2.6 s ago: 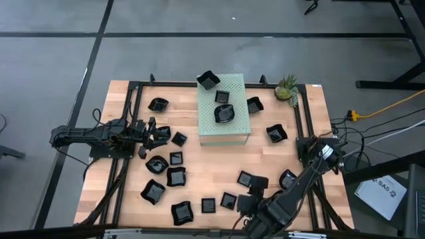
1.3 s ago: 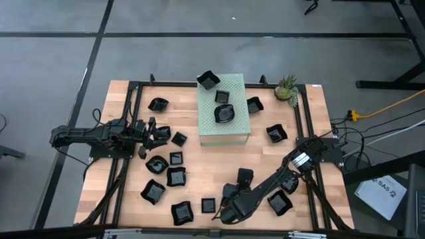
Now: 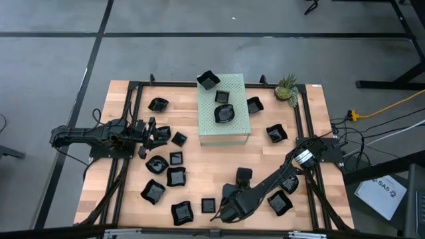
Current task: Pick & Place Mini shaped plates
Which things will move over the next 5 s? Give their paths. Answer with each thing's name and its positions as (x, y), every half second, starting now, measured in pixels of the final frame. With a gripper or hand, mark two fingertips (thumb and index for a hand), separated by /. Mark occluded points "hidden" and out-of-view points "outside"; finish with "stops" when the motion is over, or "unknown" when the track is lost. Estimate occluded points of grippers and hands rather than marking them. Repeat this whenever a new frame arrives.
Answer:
small black square plate: (246, 179) (240, 175) (232, 173) (208, 151) hidden hidden hidden hidden hidden hidden hidden
robot's right gripper: (240, 183)/(240, 183) (238, 181)/(238, 181) (230, 179)/(230, 179) (209, 157)/(209, 157) (203, 114)/(203, 113) (216, 99)/(216, 99) (218, 96)/(218, 96) (222, 97)/(222, 97) (222, 99)/(223, 96) (223, 98)/(225, 93) (222, 103)/(224, 97)

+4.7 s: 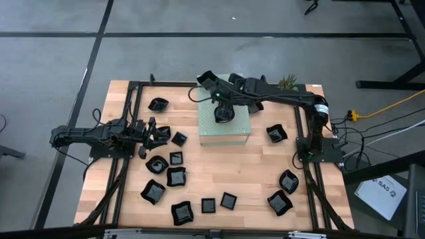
robot's right gripper: (222, 99)/(225, 93) (220, 108)/(222, 102) (218, 120)/(219, 114) (223, 153)/(224, 146) (236, 183)/(239, 176) (249, 196)/(252, 190) (262, 200)/(265, 195) (268, 202)/(271, 197) (267, 210)/(271, 204) (271, 211)/(274, 206) (271, 210)/(274, 206)

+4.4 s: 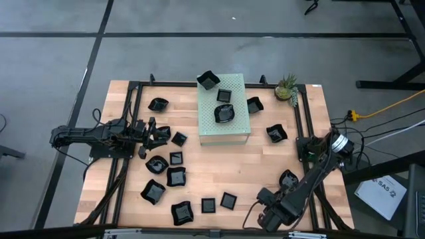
black wavy-edged plate: hidden hidden hidden hidden (263, 190) (243, 168) (221, 143) (206, 117) (207, 97) (208, 77) (208, 72)
robot's right gripper: (270, 211)/(274, 206) (271, 211)/(275, 206) (271, 209)/(274, 206) (270, 209)/(270, 209) (260, 198)/(260, 198) (240, 178)/(240, 178) (220, 157)/(220, 157) (206, 118)/(206, 118) (205, 89)/(205, 89) (208, 76)/(208, 76) (214, 77)/(214, 77)

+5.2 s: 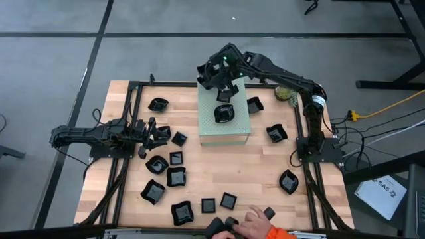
hand on the right: (233, 226)/(241, 222) (233, 224)/(241, 221) (235, 220)/(243, 220) (238, 237)/(253, 234) outside outside outside outside outside outside outside
robot's right gripper: (213, 79)/(213, 79) (215, 84)/(215, 83) (216, 84)/(214, 81) (215, 87)/(214, 83) (217, 113)/(216, 109) (219, 145)/(217, 137) (242, 186)/(240, 175) (260, 192)/(261, 183) (272, 188)/(276, 180) (276, 191)/(282, 184) (279, 190)/(284, 184)

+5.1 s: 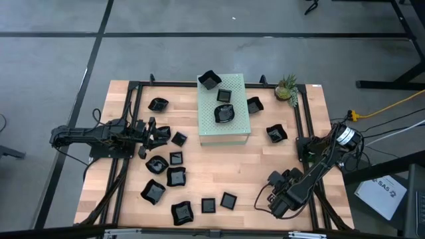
black rounded plate: (288, 181) (288, 181) (284, 181) (272, 178) (250, 177) (235, 146) (222, 117) (224, 100) (221, 100) (222, 104) (223, 108)
robot's right gripper: (279, 189)/(285, 183) (281, 187)/(284, 183) (280, 186)/(280, 186) (269, 184)/(269, 184) (249, 184)/(249, 184) (228, 168)/(228, 168) (217, 128)/(217, 128) (220, 109)/(220, 109) (227, 105)/(227, 105) (228, 103)/(228, 103) (237, 114)/(236, 114)

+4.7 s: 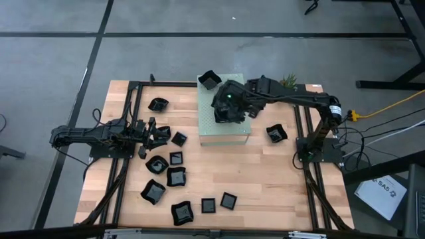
robot's right gripper: (230, 105)/(230, 105) (238, 118)/(238, 118) (235, 118)/(235, 117) (237, 118)/(233, 117) (237, 119)/(231, 116) (245, 126)/(243, 121) (264, 129)/(267, 124) (270, 133)/(274, 130) (272, 138)/(276, 136) (270, 142)/(273, 139) (270, 142)/(273, 139)

